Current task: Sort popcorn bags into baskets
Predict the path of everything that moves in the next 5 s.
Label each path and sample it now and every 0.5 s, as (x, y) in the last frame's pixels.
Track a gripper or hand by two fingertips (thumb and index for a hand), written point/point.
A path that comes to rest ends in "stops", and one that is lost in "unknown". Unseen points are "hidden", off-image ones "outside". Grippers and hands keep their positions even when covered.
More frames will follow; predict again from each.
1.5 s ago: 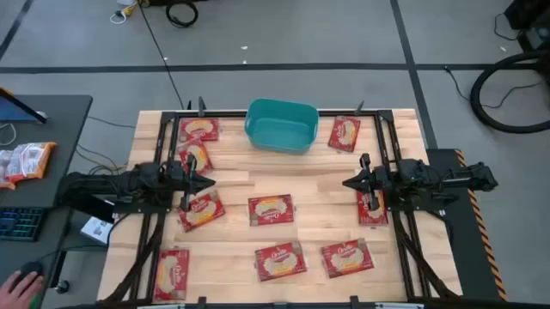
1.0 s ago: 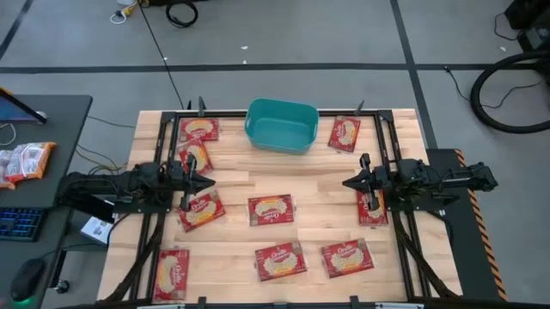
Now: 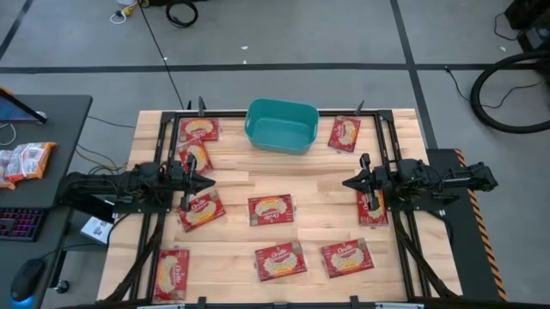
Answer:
robot's left gripper: (216, 182)/(216, 183) (216, 182)/(216, 183) (216, 174)/(216, 175) (219, 178)/(219, 178) (236, 190)/(236, 191) (245, 186)/(246, 191) (252, 202)/(251, 208) (250, 221)/(249, 226) (262, 217)/(262, 222) (251, 220)/(251, 225) (261, 215)/(260, 221)
robot's right gripper: (342, 184)/(342, 183) (342, 183)/(342, 182) (351, 158)/(351, 156) (347, 154)/(347, 154) (309, 191)/(309, 191) (286, 226)/(287, 226) (279, 226)/(287, 230) (277, 212)/(287, 215) (278, 213)/(284, 213) (276, 222)/(284, 221) (275, 219)/(283, 219)

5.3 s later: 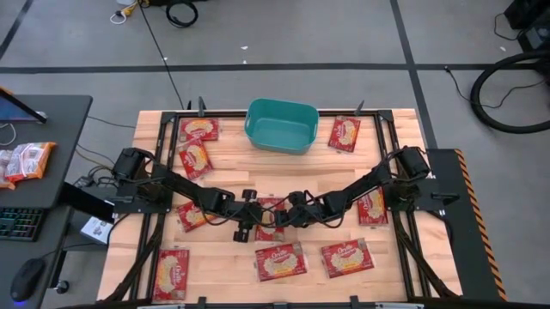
red popcorn bag: (271, 219) (270, 215) (271, 212) (277, 193) (290, 152) (301, 129) (307, 129) (309, 128) (302, 128) (294, 129) (294, 129)
robot's left gripper: (261, 215)/(260, 220) (262, 213)/(261, 218) (267, 208)/(266, 213) (257, 205)/(256, 210) (232, 162)/(232, 166) (226, 149)/(227, 152) (222, 140)/(223, 143) (220, 144)/(222, 148) (218, 143)/(221, 150) (215, 147)/(217, 153) (210, 142)/(213, 149)
robot's right gripper: (273, 218)/(280, 218) (269, 216)/(275, 215) (277, 207)/(280, 207) (281, 202)/(281, 202) (291, 148)/(292, 148) (305, 123)/(306, 123) (313, 123)/(313, 123) (310, 125)/(313, 124) (309, 120)/(314, 117) (297, 106)/(305, 104) (273, 124)/(284, 122)

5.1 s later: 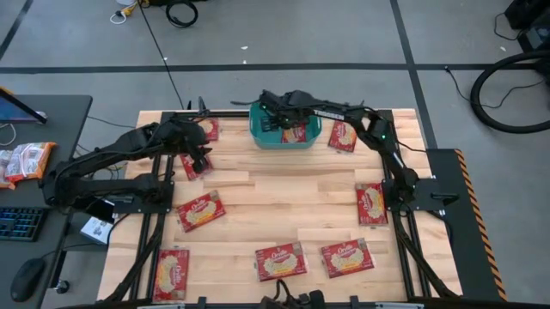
red popcorn bag: (294, 129) (294, 129) (295, 129) (283, 129) (278, 130) (270, 131) (268, 129) (297, 122) (315, 127) (297, 130) (279, 129)
robot's left gripper: (209, 143)/(212, 149) (204, 148)/(207, 154) (203, 148)/(207, 154) (205, 146)/(209, 152) (205, 146)/(208, 152) (205, 145)/(208, 151) (204, 145)/(208, 151) (210, 140)/(213, 146) (227, 142)/(229, 148) (246, 140)/(247, 147) (252, 140)/(253, 146)
robot's right gripper: (277, 128)/(287, 126) (296, 126)/(307, 124) (292, 135)/(301, 133) (273, 132)/(282, 130) (282, 131)/(292, 129) (272, 136)/(279, 136) (274, 131)/(275, 131) (306, 114)/(306, 114) (325, 121)/(325, 121) (304, 123)/(304, 123) (277, 129)/(277, 129)

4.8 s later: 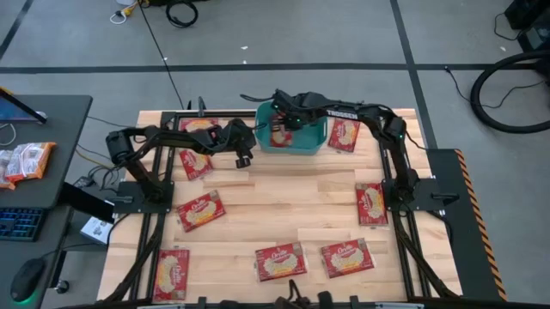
red popcorn bag: (282, 130) (275, 128) (268, 125) (261, 123) (260, 123) (260, 125) (266, 128) (275, 130) stops
robot's left gripper: (251, 140)/(252, 146) (252, 139)/(254, 146) (253, 138)/(254, 145) (254, 134)/(255, 140) (246, 133)/(248, 139) (235, 127)/(238, 132) (240, 130)/(243, 136) (238, 132)/(241, 137) (242, 124)/(244, 130) (252, 131)/(254, 137) (253, 127)/(255, 133)
robot's right gripper: (287, 127)/(287, 127) (268, 127)/(269, 127) (259, 125)/(259, 125) (257, 123)/(257, 123) (255, 123)/(256, 123) (255, 124)/(256, 124) (253, 125)/(257, 125) (270, 123)/(274, 122) (291, 135)/(293, 131) (286, 140)/(289, 137) (288, 131)/(289, 127)

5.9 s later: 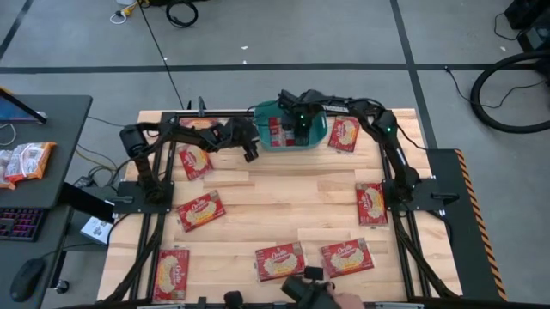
teal plastic basket: (290, 125) (294, 126) (299, 126) (303, 126) (304, 126) (304, 126) (301, 125) (293, 124) stops
hand on the right: (332, 303)/(328, 288) (327, 306)/(322, 292) (323, 306)/(319, 292) (320, 306)/(316, 293) outside outside outside outside outside outside outside
robot's left gripper: (257, 136)/(260, 141) (267, 134)/(269, 140) (266, 128)/(268, 134) (256, 125)/(259, 131) (236, 129)/(239, 135) (227, 134)/(230, 139) (216, 154)/(220, 158) (218, 154)/(222, 159) (218, 152)/(222, 157) (236, 134)/(238, 139) (244, 135)/(246, 140)
robot's right gripper: (300, 138)/(300, 134) (278, 142)/(278, 138) (279, 140)/(279, 136) (283, 137)/(283, 133) (301, 126)/(303, 121) (348, 117)/(350, 112) (346, 129)/(348, 125) (329, 124)/(331, 120) (328, 120)/(331, 116) (300, 125)/(302, 122) (291, 128)/(291, 128)

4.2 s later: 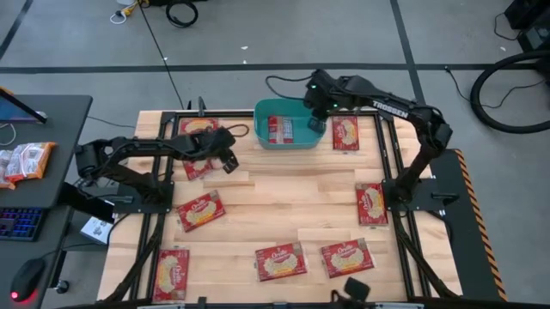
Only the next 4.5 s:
red popcorn bag: (280, 130) (280, 130) (279, 130) (274, 128) (265, 127) stops
robot's left gripper: (229, 145)/(233, 150) (236, 135)/(239, 140) (245, 134)/(247, 139) (255, 129)/(257, 135) (259, 131)/(260, 137) (253, 125)/(255, 130) (237, 117)/(240, 122) (238, 127)/(241, 132) (233, 161)/(235, 165) (228, 204)/(228, 210)
robot's right gripper: (313, 114)/(315, 111) (296, 128)/(297, 126) (293, 131)/(293, 131) (275, 135)/(275, 135) (269, 137)/(269, 137) (271, 130)/(271, 130) (281, 118)/(281, 118) (322, 97)/(327, 94) (341, 124)/(351, 119) (332, 149)/(339, 141)

